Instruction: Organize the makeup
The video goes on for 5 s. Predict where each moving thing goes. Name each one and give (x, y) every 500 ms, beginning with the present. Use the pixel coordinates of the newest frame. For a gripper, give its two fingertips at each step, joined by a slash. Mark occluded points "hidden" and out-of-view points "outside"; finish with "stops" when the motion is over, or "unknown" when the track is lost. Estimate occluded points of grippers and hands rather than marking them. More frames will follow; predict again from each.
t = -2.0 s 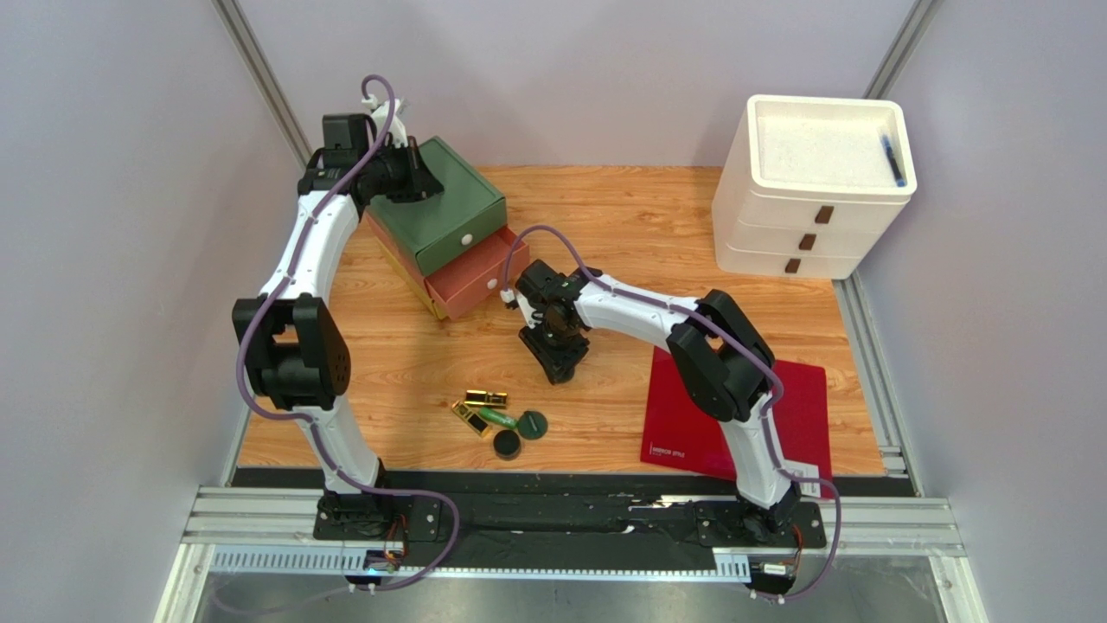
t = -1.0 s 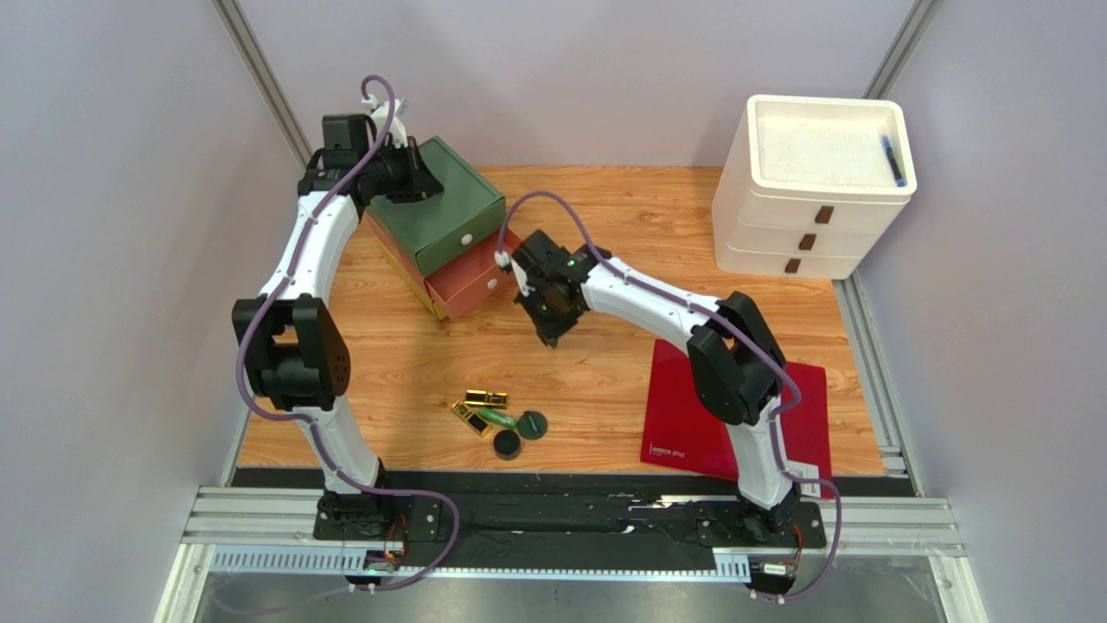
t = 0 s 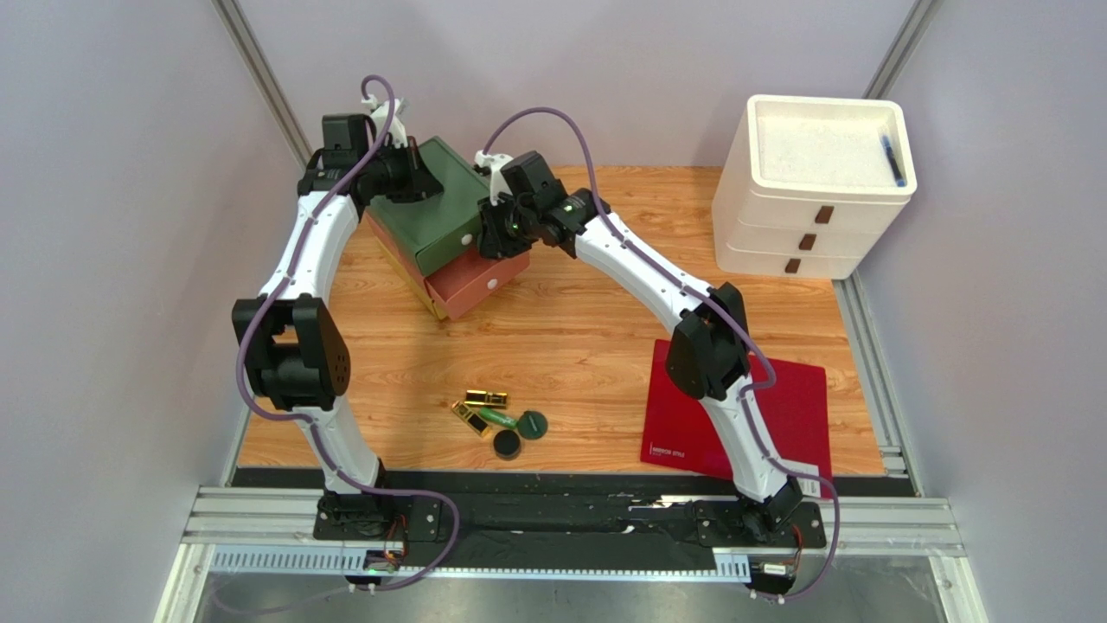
dark green round compact: (533, 424) (533, 424) (533, 424) (533, 424) (533, 424) (533, 424) (533, 424) (533, 424) (544, 397) (512, 286) (481, 282)
robot's right gripper: (485, 253)/(489, 251) (476, 256)/(502, 246) (492, 268)/(496, 266) (495, 272)/(504, 268) (489, 243)/(518, 229) (530, 404)/(553, 377) (536, 433)/(555, 406) (534, 429)/(545, 412) (543, 414)/(543, 413) (517, 286)/(517, 286) (489, 278)/(505, 269)

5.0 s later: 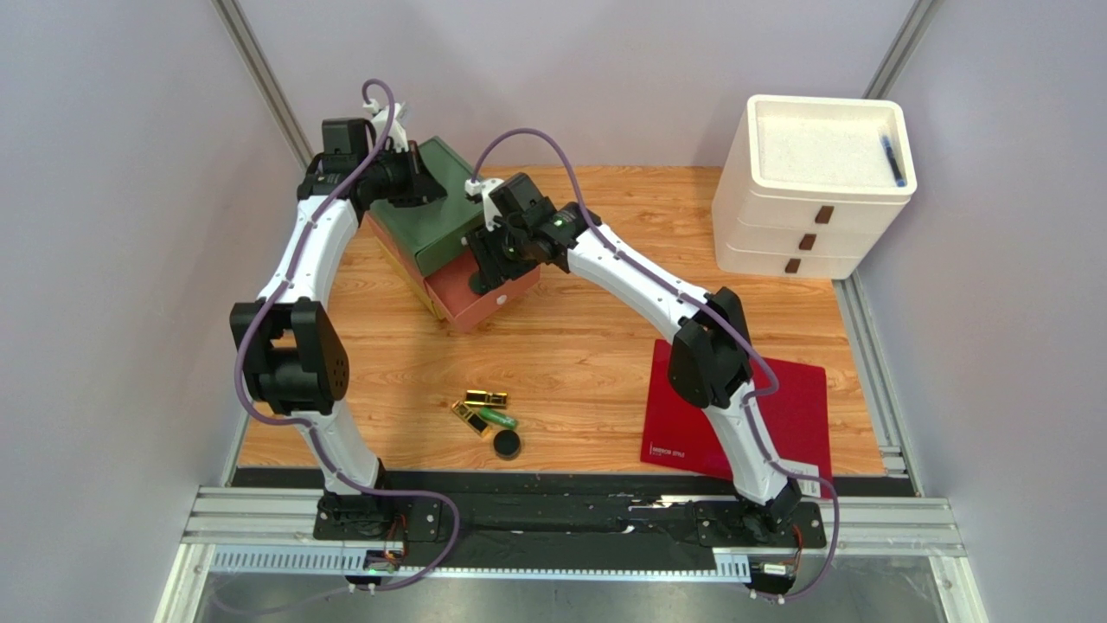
dark green round compact: (481, 282) (486, 286) (486, 286) (493, 287) (496, 289) (496, 289) hidden hidden (512, 282) (514, 284) (507, 277)
black round jar: (507, 445) (507, 445) (507, 445) hidden (505, 447) hidden hidden hidden (482, 310) (481, 310) (476, 303)
robot's left gripper: (447, 193)/(447, 193) (449, 209)/(449, 209) (452, 223)/(452, 223) (454, 232)/(454, 232) stops
robot's right gripper: (485, 282)/(507, 269) (513, 304)/(554, 284) (486, 431)/(522, 396) (503, 474)/(533, 436) (502, 452)/(512, 440) (510, 430)/(525, 413) (501, 285)/(522, 276) (486, 287)/(505, 279) (485, 277)/(518, 265) (539, 278)/(539, 278) (511, 302)/(511, 302)

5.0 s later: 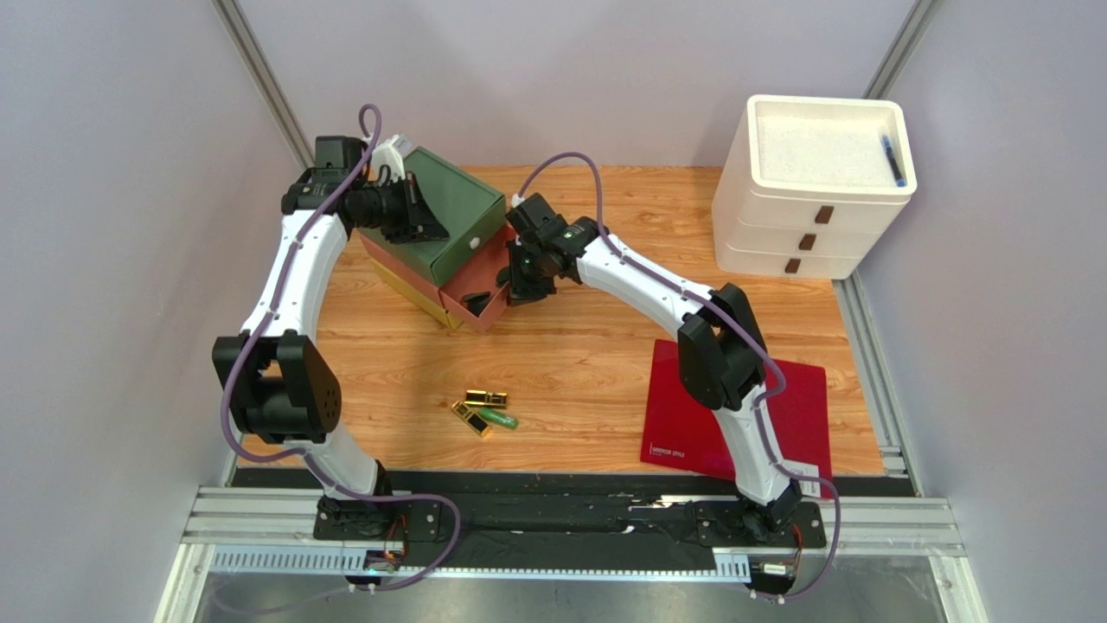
red drawer: (479, 275) (453, 259) stops
robot's right gripper: (511, 302)/(511, 302) (468, 272)/(469, 272) (481, 288)/(499, 295) (482, 300)/(503, 316) (482, 294)/(491, 313) (489, 276)/(493, 293) (486, 276)/(489, 290) (480, 279)/(482, 291) (478, 281)/(478, 284) (488, 292)/(488, 294) (491, 298)/(494, 313)

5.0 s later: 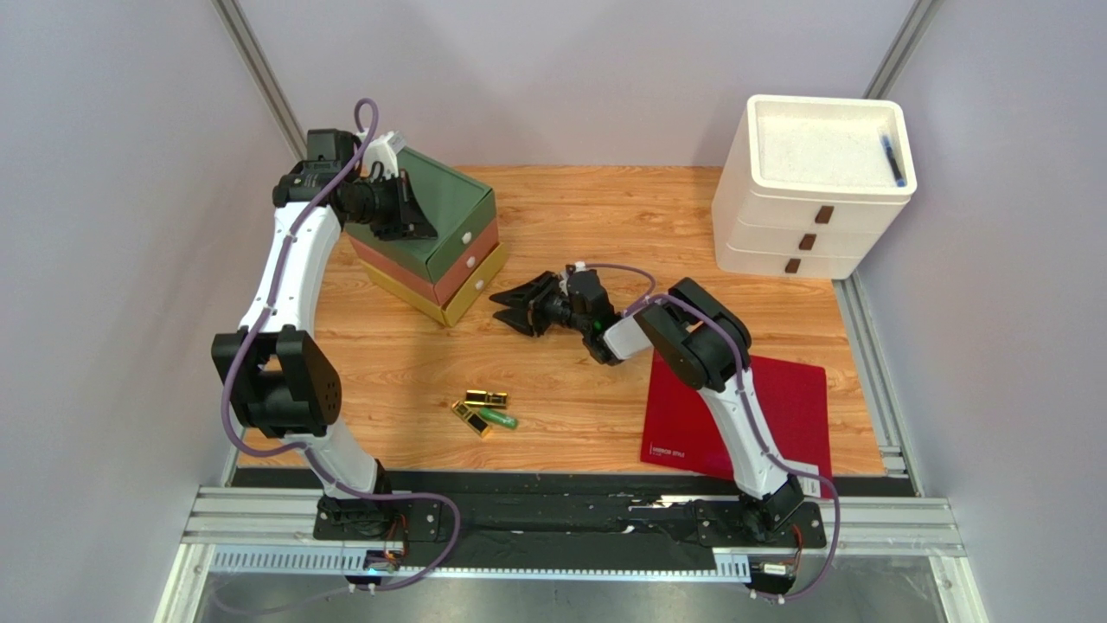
yellow drawer: (455, 279) (455, 279) (453, 277) (452, 277) (455, 278) (466, 283) (486, 291) stops
robot's right gripper: (491, 298)/(494, 313) (483, 283)/(485, 300) (478, 279)/(479, 292) (475, 286)/(481, 300) (479, 286)/(483, 298) (489, 292)/(495, 302) (514, 304)/(522, 313) (521, 308)/(538, 316) (516, 305)/(538, 306) (492, 414)/(510, 397) (498, 416)/(516, 396)

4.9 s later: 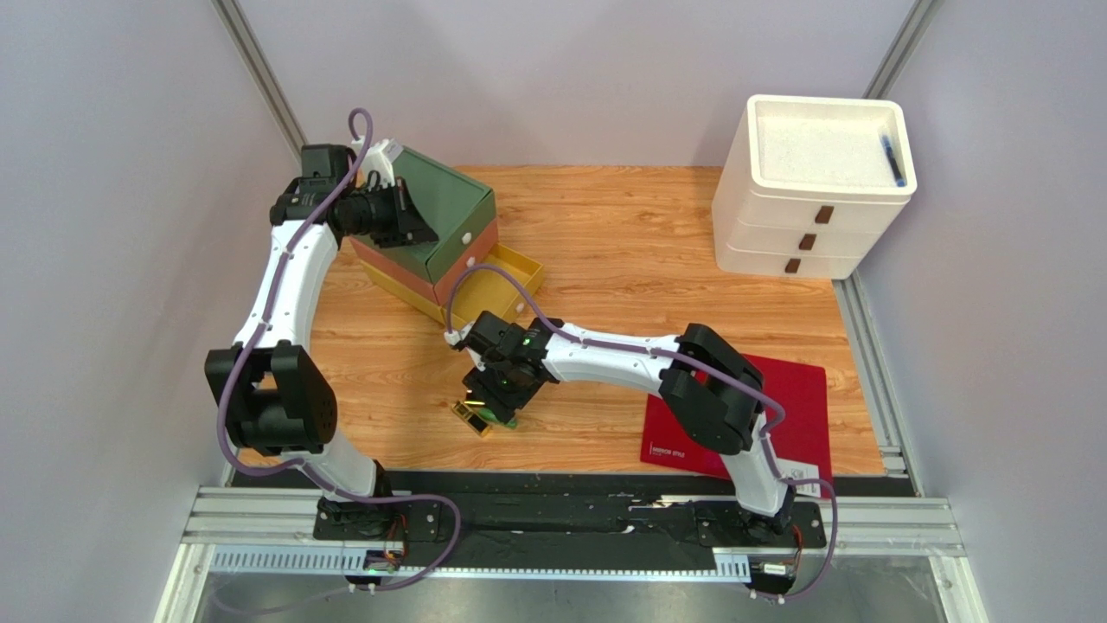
gold lipstick: (486, 398) hidden hidden (474, 318) hidden (507, 299) stops
robot's left gripper: (438, 238)/(438, 238) (438, 238)/(438, 238) (439, 238)/(439, 238) (439, 238)/(439, 238) (440, 235)/(440, 235) (435, 238)/(435, 238) (417, 194)/(418, 194) (434, 339)/(434, 339) (438, 387)/(438, 387) (436, 408)/(437, 408) (433, 413)/(433, 412)
robot's right gripper: (501, 419)/(519, 400) (493, 411)/(505, 398) (507, 399)/(511, 395) (489, 329)/(494, 325) (503, 312)/(527, 298) (533, 314)/(560, 301) (536, 364)/(560, 349) (515, 429)/(534, 412) (501, 421)/(520, 406) (492, 424)/(508, 410) (498, 418)/(499, 417)

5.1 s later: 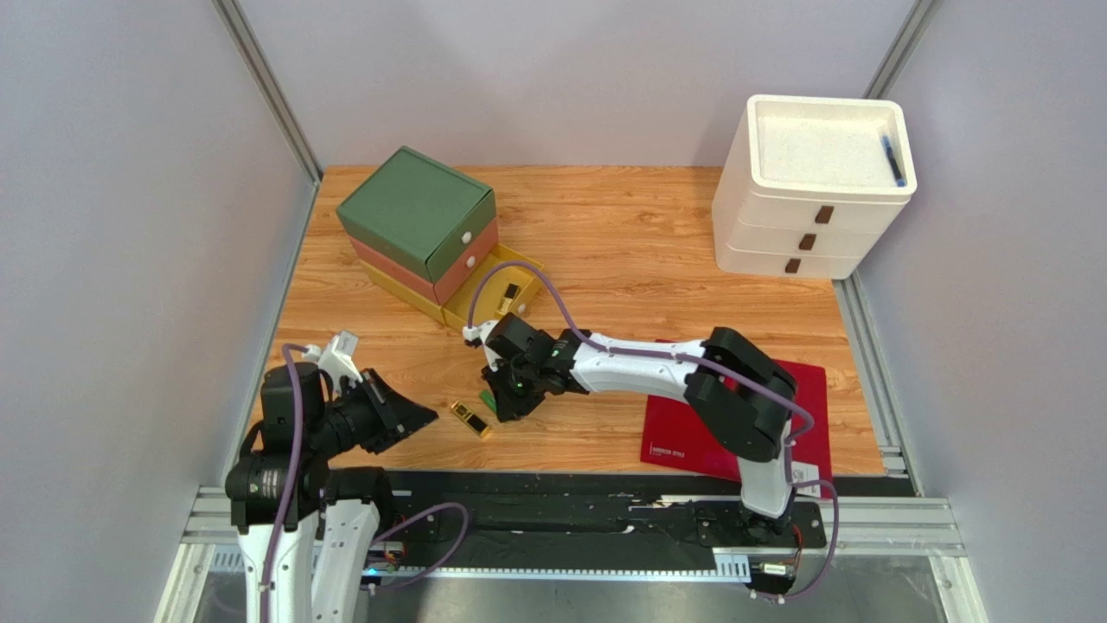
green tube: (491, 403) (480, 285) (490, 310) (474, 320) hidden hidden hidden hidden hidden hidden hidden
black lipstick with gold trim: (470, 419) (470, 419) (470, 419) (470, 419) (470, 419) hidden (479, 367) (496, 279) (480, 302) stops
robot's left gripper: (435, 412)/(435, 412) (435, 410)/(438, 409) (432, 403)/(436, 401) (431, 396)/(435, 394) (426, 382)/(430, 380) (422, 389)/(427, 387) (422, 392)/(427, 391) (424, 403)/(429, 401) (423, 373)/(425, 372) (421, 253)/(421, 253) (438, 204)/(438, 204)
robot's right gripper: (505, 416)/(506, 415) (492, 307)/(493, 306) (490, 313)/(513, 304) (486, 371)/(517, 342) (492, 459)/(514, 425) (472, 430)/(474, 428) (497, 385)/(502, 380) (502, 296)/(511, 293) (496, 305)/(528, 297) (546, 280)/(547, 280) (530, 293)/(530, 293)

